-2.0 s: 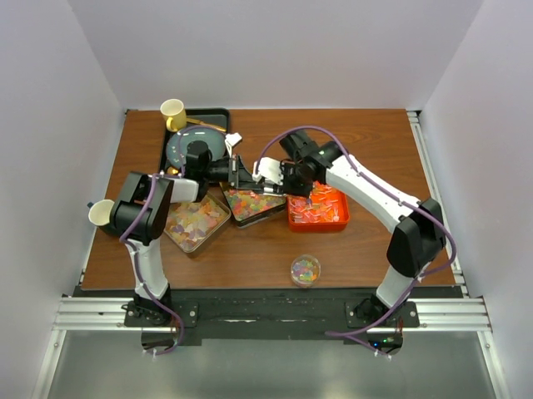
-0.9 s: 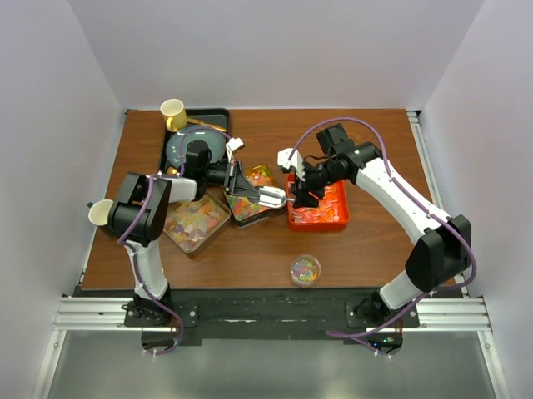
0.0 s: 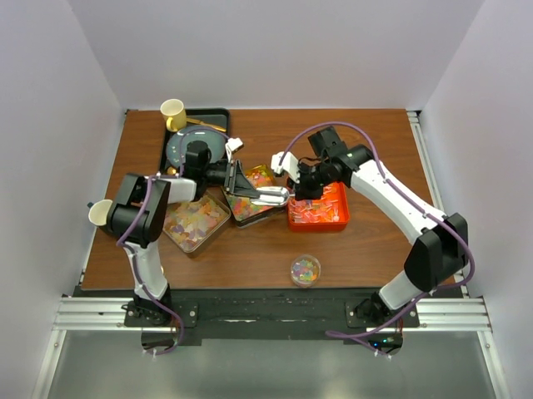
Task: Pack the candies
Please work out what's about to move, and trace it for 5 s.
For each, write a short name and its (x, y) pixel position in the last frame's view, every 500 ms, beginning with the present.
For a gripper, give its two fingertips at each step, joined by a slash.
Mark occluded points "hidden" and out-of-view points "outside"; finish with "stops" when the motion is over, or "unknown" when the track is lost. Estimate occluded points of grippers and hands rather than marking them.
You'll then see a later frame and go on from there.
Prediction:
metal scoop: (268, 196) (334, 176) (350, 184) (346, 184) (343, 189) (337, 196) (317, 208) (303, 213) (301, 212) (303, 211) (309, 207)
red tray of lollipops: (317, 203) (317, 203) (317, 203) (322, 202) (324, 201) (323, 201) (320, 203) (313, 208) (309, 209) stops
robot's left gripper: (260, 196)/(260, 195) (254, 195)/(257, 197) (256, 207)/(261, 213) (257, 210)/(262, 218) (258, 209)/(263, 218) (258, 210)/(263, 219) (258, 212)/(263, 220) (258, 212)/(263, 220) (252, 200)/(258, 208) (249, 185)/(255, 193) (248, 185)/(254, 193)
robot's right gripper: (296, 197)/(297, 195) (353, 173)/(353, 171) (366, 177)/(366, 175) (356, 172)/(355, 171) (357, 176)/(356, 174) (352, 182)/(351, 181) (336, 194)/(335, 193) (324, 207)/(323, 206) (320, 217)/(320, 215) (322, 218)/(322, 216) (328, 209)/(328, 207)

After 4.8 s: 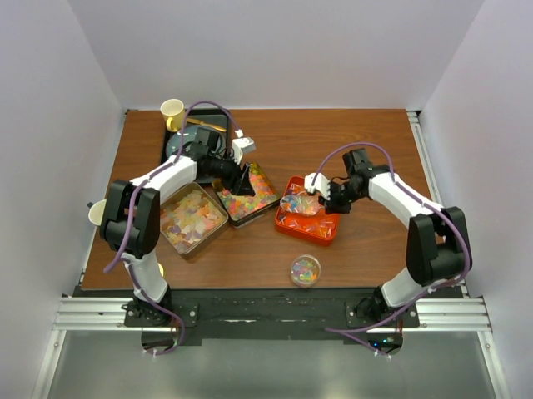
metal scoop: (306, 204) (316, 211) (323, 228) (326, 249) (324, 255) (320, 252) (322, 241) (337, 205) (306, 204) (294, 202) (312, 208)
robot's left gripper: (248, 186)/(255, 194) (246, 183)/(253, 192) (242, 178)/(250, 187) (239, 183)/(247, 191) (240, 179)/(248, 187) (241, 178)/(249, 185) (242, 178)/(250, 185) (248, 200)/(256, 207) (273, 196)/(273, 197) (284, 200)/(284, 200) (266, 201)/(270, 205)
robot's right gripper: (326, 211)/(326, 210) (333, 208)/(334, 207) (356, 232)/(355, 230) (357, 239)/(357, 238) (355, 233)/(354, 231) (350, 228)/(348, 227) (352, 226)/(351, 224) (362, 198)/(362, 196) (335, 188)/(335, 187) (309, 195)/(309, 193) (338, 197)/(339, 195)

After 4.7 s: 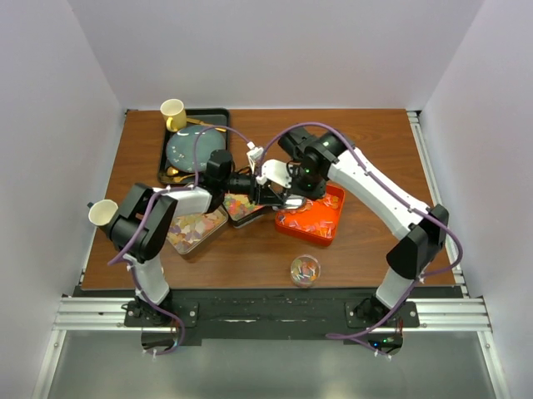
metal scoop: (294, 201) (325, 213) (327, 213) (327, 212) (321, 208) (310, 201) (300, 195) (293, 193) (287, 191) (287, 190) (296, 200)
red tray of lollipops: (310, 211) (309, 211) (311, 212) (312, 212) (312, 211) (307, 205) (304, 200) (302, 198) stops
gold tin of bright candies: (247, 195) (247, 195) (247, 195) (247, 195) (247, 195) (246, 195) (242, 197) (239, 198) stops
robot's left gripper: (282, 201)/(283, 202) (261, 207)/(266, 212) (258, 210)/(264, 216) (258, 212)/(263, 217) (266, 210)/(271, 215) (272, 206)/(276, 211) (256, 206)/(261, 211) (236, 204)/(243, 208) (234, 199)/(241, 205) (227, 187)/(235, 193) (214, 177)/(227, 186)
robot's right gripper: (313, 197)/(313, 195) (344, 212)/(345, 210) (349, 218)/(350, 216) (348, 216)/(349, 215) (341, 213)/(342, 211) (329, 209)/(329, 208) (315, 204)/(316, 202) (311, 203)/(312, 202) (302, 208)/(303, 207) (308, 206)/(308, 205) (313, 209)/(314, 207)

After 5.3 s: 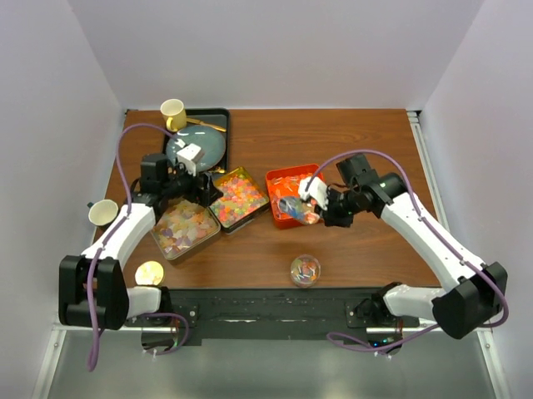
metal scoop: (303, 212) (324, 240) (324, 251) (318, 258) (312, 265) (311, 267) (341, 238) (364, 194) (371, 190) (372, 190) (368, 190)
robot's left gripper: (204, 183)/(222, 193) (201, 187)/(221, 197) (201, 185)/(221, 194) (201, 187)/(221, 196) (201, 186)/(221, 195) (201, 187)/(221, 196) (193, 184)/(216, 191) (176, 176)/(201, 187) (139, 206)/(165, 218) (116, 223)/(141, 235) (139, 253)/(155, 272)
robot's right gripper: (326, 223)/(326, 221) (355, 240)/(354, 238) (362, 236)/(361, 235) (353, 226)/(352, 225) (349, 234)/(348, 232) (352, 232)/(350, 231) (367, 228)/(366, 227) (379, 210)/(381, 209) (371, 204)/(377, 203) (357, 192)/(382, 188) (327, 181)/(350, 171)

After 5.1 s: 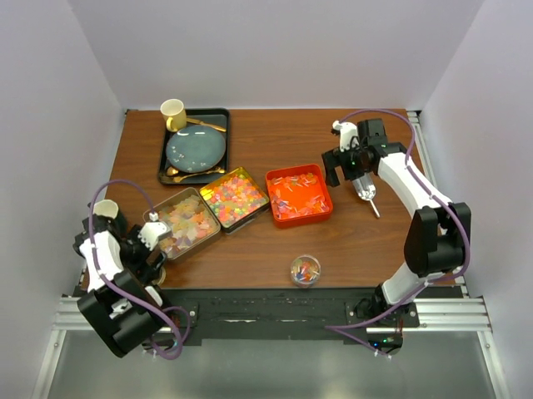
red tray of lollipops: (299, 196) (299, 196) (301, 195) (303, 195) (303, 195) (306, 194) (309, 194) (317, 193) stops
gold tin of bright candies: (236, 199) (236, 199) (237, 199) (238, 197) (238, 197) (242, 196) (246, 194) (257, 192) stops
silver tin of pastel gummies: (182, 226) (182, 226) (183, 224) (185, 221) (185, 221) (189, 218) (193, 216) (204, 211) stops
round gold lid: (152, 273) (157, 273) (159, 272) (161, 269) (162, 269) (163, 266) (164, 263) (168, 259) (168, 259) (168, 259) (167, 254)
robot's left gripper: (142, 257)/(158, 276) (150, 254)/(165, 273) (159, 249)/(170, 264) (155, 239)/(167, 261) (154, 249)/(165, 272) (154, 252)/(165, 276) (159, 244)/(168, 266) (173, 224)/(182, 246) (166, 232)/(172, 256) (164, 243)/(169, 269) (164, 240)/(169, 265)
robot's right gripper: (327, 182)/(350, 172) (323, 182)/(345, 171) (322, 183)/(344, 171) (321, 184)/(343, 172) (320, 184)/(341, 173) (318, 185)/(339, 173) (316, 187)/(336, 175) stops

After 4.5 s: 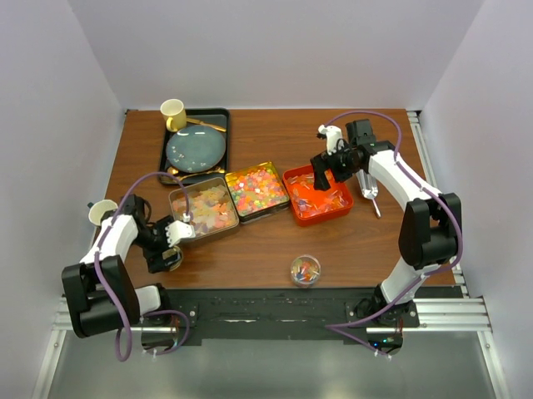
round gold lid: (168, 259) (167, 254) (166, 250) (165, 239) (216, 225) (286, 253) (289, 275) (265, 283) (261, 285) stops
robot's left gripper: (164, 243)/(169, 269) (164, 240)/(169, 265) (166, 235)/(171, 258) (160, 227)/(166, 252) (228, 198)/(227, 228) (292, 234)/(283, 264) (314, 253)/(305, 281) (271, 232)/(266, 264) (258, 258)/(248, 286) (264, 265)/(253, 293) (267, 267)/(255, 294)
robot's right gripper: (315, 187)/(335, 175) (314, 185)/(333, 173) (312, 186)/(331, 173) (313, 184)/(334, 173) (352, 169)/(379, 162) (371, 181)/(402, 175) (380, 180)/(411, 183) (375, 179)/(406, 182) stops

